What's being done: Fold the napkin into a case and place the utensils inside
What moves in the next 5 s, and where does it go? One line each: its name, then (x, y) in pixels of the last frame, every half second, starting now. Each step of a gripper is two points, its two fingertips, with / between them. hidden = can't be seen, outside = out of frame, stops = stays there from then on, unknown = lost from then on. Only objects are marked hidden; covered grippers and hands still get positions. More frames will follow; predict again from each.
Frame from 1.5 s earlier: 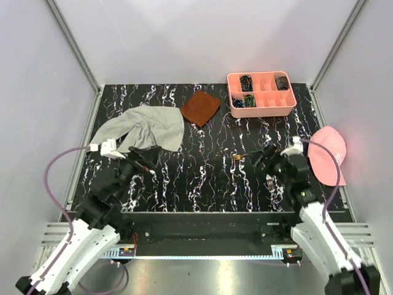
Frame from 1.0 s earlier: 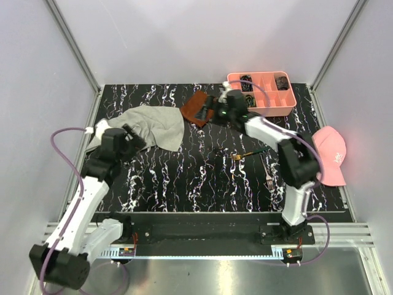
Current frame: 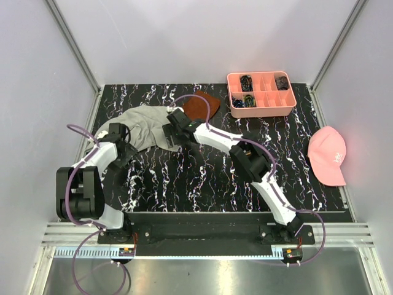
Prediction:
grey napkin: (145, 128) (147, 128) (148, 128) (152, 129) (150, 131) (149, 139) (151, 151) (154, 160) (157, 165) stops
robot's left gripper: (120, 169)/(131, 157) (118, 167)/(130, 155) (120, 169)/(133, 160) (123, 158)/(129, 155) (115, 137)/(115, 137) (40, 122)/(40, 122) (31, 120)/(31, 120) (99, 107)/(99, 107) (114, 119)/(114, 119) (115, 121)/(115, 121) (114, 123)/(114, 123)
robot's right gripper: (170, 145)/(184, 141) (180, 144)/(183, 143) (193, 145)/(193, 145) (196, 145)/(196, 145) (197, 142)/(197, 142) (212, 112)/(212, 112) (217, 119)/(217, 119) (207, 115)/(207, 115) (197, 124)/(202, 124) (193, 111)/(193, 111) (181, 123)/(181, 123)

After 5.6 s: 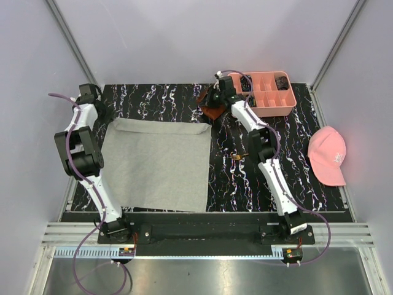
grey napkin: (157, 165) (156, 165) (155, 165) (155, 164) (155, 164) (155, 164) (155, 162) (155, 161) (155, 161) (153, 152) (152, 147)
robot's left gripper: (112, 120)/(114, 117) (115, 134)/(120, 126) (122, 138)/(122, 138) (122, 148)/(122, 148) (121, 149)/(121, 148) (122, 133)/(122, 132) (128, 120)/(128, 119) (121, 104)/(122, 101) (129, 155)/(131, 151) (130, 139)/(132, 135) (121, 153)/(127, 145)
robot's right gripper: (199, 105)/(199, 105) (190, 116)/(200, 116) (196, 139)/(204, 138) (190, 128)/(196, 128) (180, 100)/(190, 100) (184, 131)/(189, 131) (185, 135)/(189, 135) (184, 126)/(194, 127) (189, 138)/(199, 138) (187, 133)/(197, 133) (191, 135)/(208, 133)

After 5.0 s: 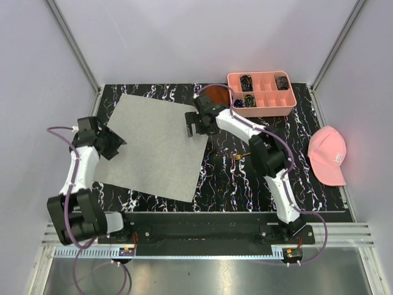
robot's left gripper: (119, 151)/(125, 143) (177, 174)/(185, 174) (190, 192)/(197, 194) (190, 196)/(196, 198) (191, 197)/(191, 197) (186, 203)/(186, 203) (183, 207)/(183, 207) (182, 208)/(182, 208) (181, 209)/(181, 209) (181, 208)/(181, 208) (189, 208)/(189, 208)
robot's right gripper: (190, 136)/(207, 134) (213, 129)/(229, 129) (215, 134)/(230, 134) (213, 135)/(229, 136) (212, 135)/(228, 136) (205, 127)/(219, 128) (207, 125)/(217, 126) (209, 124)/(216, 125) (210, 124)/(215, 124) (211, 121)/(211, 121) (204, 106)/(204, 106)

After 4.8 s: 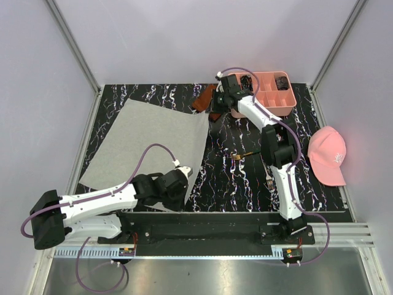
grey napkin: (149, 154) (160, 156) (170, 159) (170, 159) (170, 159) (172, 157) (173, 151) stops
robot's left gripper: (184, 208)/(184, 208) (213, 196)/(213, 196) (208, 184)/(218, 188) (144, 161)/(157, 153) (132, 177)/(140, 169) (135, 175)/(142, 167) (131, 150)/(141, 141) (115, 189)/(119, 182) (112, 193)/(116, 187) (116, 191)/(118, 188) (117, 185)/(117, 185)
robot's right gripper: (207, 112)/(207, 112) (194, 97)/(194, 97) (201, 109)/(201, 109) (209, 106)/(222, 107) (208, 150)/(219, 149) (209, 158)/(215, 158) (210, 139)/(221, 139) (212, 148)/(230, 149) (212, 155)/(230, 156) (216, 160)/(234, 163) (226, 177)/(238, 184)

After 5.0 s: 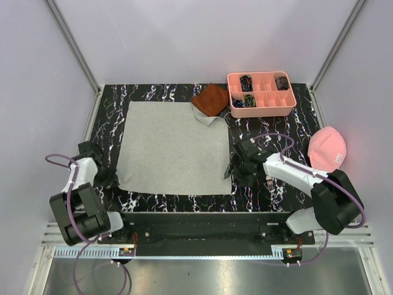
grey napkin: (174, 149) (174, 149) (174, 149) (168, 149) (162, 150) (160, 155) (168, 163) (176, 155) (169, 133) (155, 121) (152, 141)
robot's left gripper: (117, 185)/(117, 185) (117, 182)/(117, 182) (117, 181)/(117, 181) (110, 164)/(110, 164) (71, 105)/(71, 105) (48, 105)/(48, 105) (109, 106)/(109, 106) (123, 106)/(123, 106) (108, 96)/(108, 96) (59, 68)/(59, 68) (25, 93)/(25, 93)
robot's right gripper: (226, 177)/(238, 184) (227, 188)/(236, 193) (227, 189)/(229, 190) (222, 170)/(222, 170) (238, 131)/(238, 131) (262, 126)/(262, 126) (239, 113)/(239, 113) (231, 106)/(231, 106) (227, 103)/(227, 103) (248, 84)/(248, 84) (263, 104)/(263, 104)

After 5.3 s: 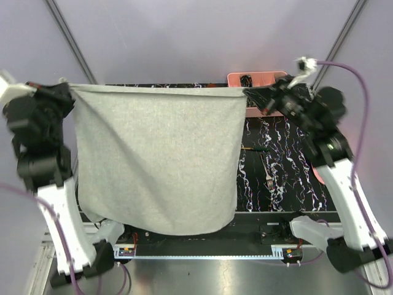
grey napkin: (157, 157) (165, 151) (172, 144) (173, 148) (173, 152) (173, 153) stops
robot's left gripper: (64, 83)/(64, 83) (114, 98)/(114, 98) (122, 111)/(122, 111) (120, 147)/(120, 147) (117, 165)/(117, 165) (118, 170)/(118, 170) (117, 168)/(117, 168) (116, 171)/(116, 171) (118, 180)/(118, 180) (115, 182)/(117, 179) (110, 167)/(116, 161)
robot's right gripper: (246, 89)/(246, 89) (226, 100)/(226, 100) (223, 108)/(223, 108) (228, 135)/(228, 135) (229, 158)/(229, 158) (230, 169)/(230, 169) (230, 171)/(230, 171) (230, 171)/(230, 171) (229, 170)/(229, 170) (229, 171)/(229, 171) (224, 157)/(232, 159)

